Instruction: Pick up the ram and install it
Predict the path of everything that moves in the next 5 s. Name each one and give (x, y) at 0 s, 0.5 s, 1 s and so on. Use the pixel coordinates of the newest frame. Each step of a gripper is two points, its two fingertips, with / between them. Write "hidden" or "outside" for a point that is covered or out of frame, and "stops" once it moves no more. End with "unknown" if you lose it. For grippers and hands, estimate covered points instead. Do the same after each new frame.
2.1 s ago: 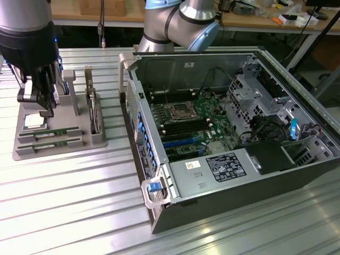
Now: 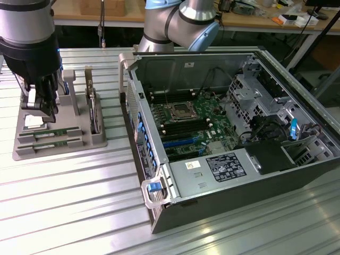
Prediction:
gripper: (53, 113)/(51, 120) (53, 114)/(52, 121) (54, 116)/(52, 123) (54, 117)/(53, 124) (55, 118)/(53, 126) (55, 119)/(54, 127) (56, 120)/(54, 128) (56, 121)/(54, 128) (56, 122)/(55, 129) (57, 124)/(55, 131) (57, 125)/(56, 132)

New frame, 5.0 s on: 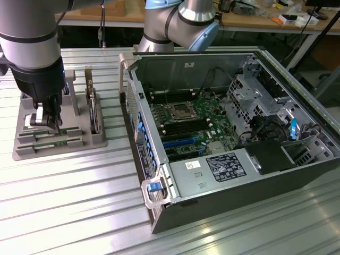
gripper: (57, 125)/(56, 132) (58, 126)/(56, 133) (58, 127)/(56, 134) (58, 127)/(57, 134) (58, 128)/(57, 135) (59, 128)/(57, 136) (59, 129)/(58, 136) stops

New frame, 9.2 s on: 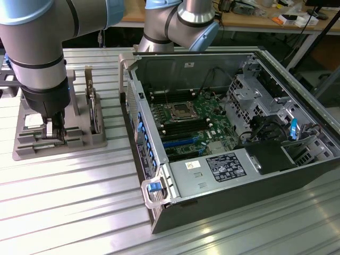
green RAM stick: (49, 145) (49, 145) (49, 145) (49, 145) (49, 145) (49, 144) (48, 143) (48, 141) (47, 139) (46, 136) (45, 134)
gripper: (61, 135)/(61, 142) (58, 135)/(58, 142) (55, 137)/(55, 144) (54, 139)/(54, 143) (54, 141)/(54, 141) (54, 140)/(54, 141) (54, 139)/(54, 139) (53, 137)/(53, 137) (52, 135)/(52, 135) (51, 132)/(51, 132) (50, 130)/(50, 130)

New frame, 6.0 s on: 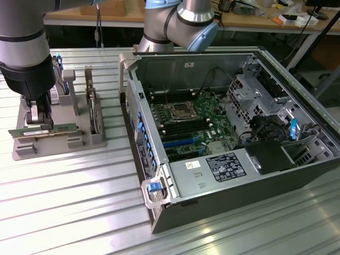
green RAM stick: (43, 131) (42, 129) (41, 127) (40, 124) (39, 123) (38, 121) (37, 120) (36, 118) (35, 116) (34, 114) (34, 113)
gripper: (48, 126)/(48, 127) (48, 124)/(48, 125) (46, 122)/(46, 122) (46, 119)/(46, 120) (45, 118)/(45, 118) (44, 116)/(44, 116) (43, 114)/(43, 115) (42, 112)/(42, 112) (42, 111)/(42, 111) (41, 109)/(41, 110) (41, 107)/(40, 108)

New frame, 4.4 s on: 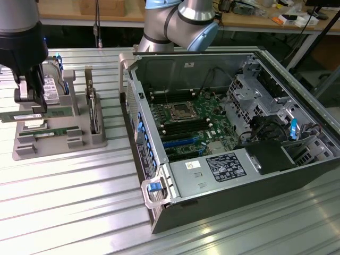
green RAM stick: (35, 115) (34, 113) (33, 111) (32, 110) (31, 107) (30, 104) (28, 102) (27, 99) (26, 97) (25, 95) (24, 92)
gripper: (41, 109)/(41, 110) (41, 107)/(41, 108) (40, 106)/(40, 106) (39, 104)/(39, 104) (38, 102)/(38, 102) (37, 99)/(37, 100) (36, 96)/(36, 96) (35, 94)/(35, 95) (34, 91)/(34, 92) (33, 88)/(33, 89) (32, 85)/(32, 86)

